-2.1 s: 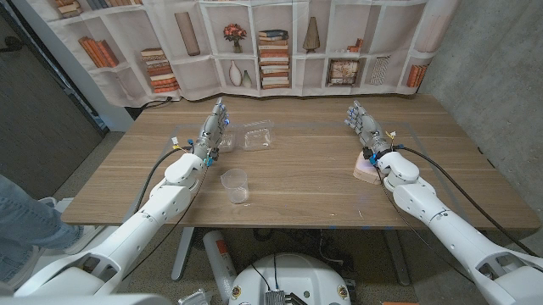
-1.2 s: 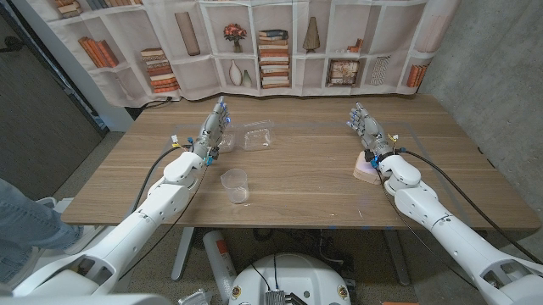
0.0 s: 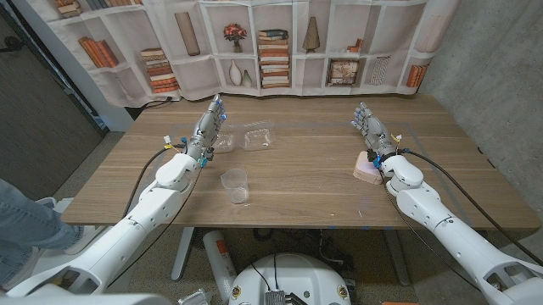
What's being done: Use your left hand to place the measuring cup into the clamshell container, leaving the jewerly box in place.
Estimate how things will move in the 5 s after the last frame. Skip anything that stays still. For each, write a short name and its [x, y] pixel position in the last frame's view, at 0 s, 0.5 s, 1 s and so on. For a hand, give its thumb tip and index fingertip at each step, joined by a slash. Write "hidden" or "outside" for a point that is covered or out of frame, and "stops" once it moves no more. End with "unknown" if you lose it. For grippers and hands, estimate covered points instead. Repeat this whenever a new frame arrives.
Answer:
left robot hand: [216, 104]/[217, 95] [213, 106]/[215, 96] [211, 108]/[212, 98] [208, 111]/[209, 101] [206, 114]/[207, 104] [202, 116]/[204, 106] [200, 118]/[203, 108] stops

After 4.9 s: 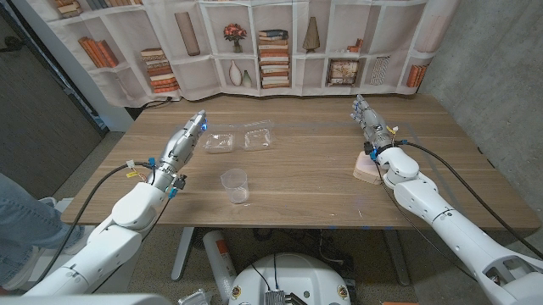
left robot hand: [199, 119]/[204, 111] [199, 122]/[203, 113] [199, 124]/[203, 115] [200, 126]/[202, 118] [201, 130]/[202, 122] [201, 135]/[200, 126] [203, 140]/[200, 128] [204, 148]/[197, 131] [204, 155]/[196, 136] [206, 158]/[197, 139] [211, 161]/[199, 141]

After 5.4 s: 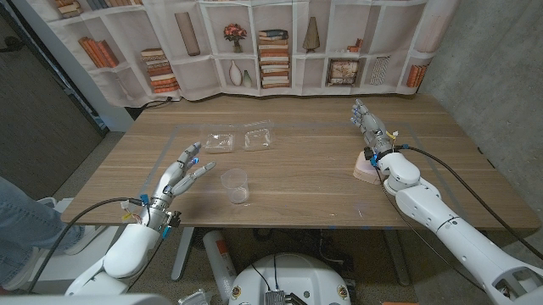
left robot hand: [215, 164]/[200, 143] [221, 164]/[207, 143] [227, 167]/[210, 145] [232, 170]/[213, 147] [236, 173]/[215, 149] [240, 175]/[219, 150] [243, 175]/[224, 150] [247, 175]/[228, 150] [250, 177]/[232, 151] [253, 179]/[236, 154] [255, 180]/[240, 156]
right robot hand: [360, 109]/[358, 99] [361, 111]/[359, 100] [361, 112]/[360, 101] [363, 113]/[361, 103] [364, 114]/[363, 104] [366, 115]/[365, 105] [367, 116]/[366, 106] stops

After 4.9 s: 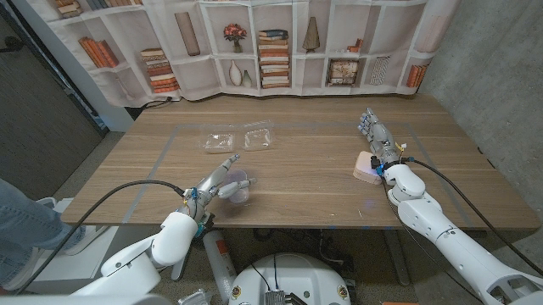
clear plastic measuring cup: [236, 186] [236, 184] [235, 183] [235, 182] [234, 182] [234, 180] [234, 177] [235, 174] [237, 171] [238, 169] [242, 166]
left robot hand: [255, 180]/[239, 156] [254, 180]/[242, 158] [252, 179]/[245, 160] [250, 178]/[249, 162] [250, 176]/[248, 162] [248, 174]/[248, 162] [248, 171]/[248, 158] [249, 168]/[249, 155] [250, 166]/[251, 152] [252, 163]/[254, 148] [258, 161]/[258, 147]

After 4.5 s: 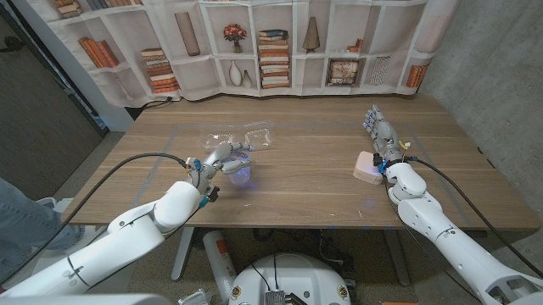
clear plastic measuring cup: [238, 169] [242, 166] [243, 166] [245, 164] [246, 160] [246, 155] [246, 151] [246, 146] [245, 144] [244, 140] [242, 136]
left robot hand: [252, 163]/[254, 148] [258, 161]/[258, 147] [260, 161]/[260, 146] [260, 159]/[262, 145] [261, 155]/[266, 142] [261, 151]/[266, 138] [261, 147]/[267, 134] [261, 143]/[267, 130] [261, 140]/[266, 127] [261, 136]/[265, 123] [259, 132]/[262, 120]

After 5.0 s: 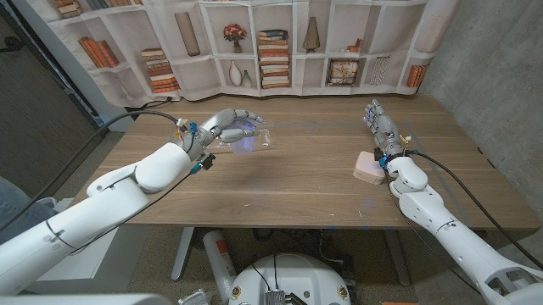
clear plastic measuring cup: [242, 136] [239, 134] [238, 132] [235, 129] [232, 125] [229, 123] [225, 121] [221, 119] [218, 118] [215, 116] [211, 115]
left robot hand: [259, 132]/[262, 120] [255, 129]/[259, 118] [253, 126]/[257, 115] [249, 122]/[254, 112] [245, 119]/[251, 110] [242, 117]/[248, 108] [239, 114]/[244, 106] [236, 111]/[241, 103] [232, 110]/[237, 102] [228, 108]/[233, 102] [225, 107]/[230, 101]

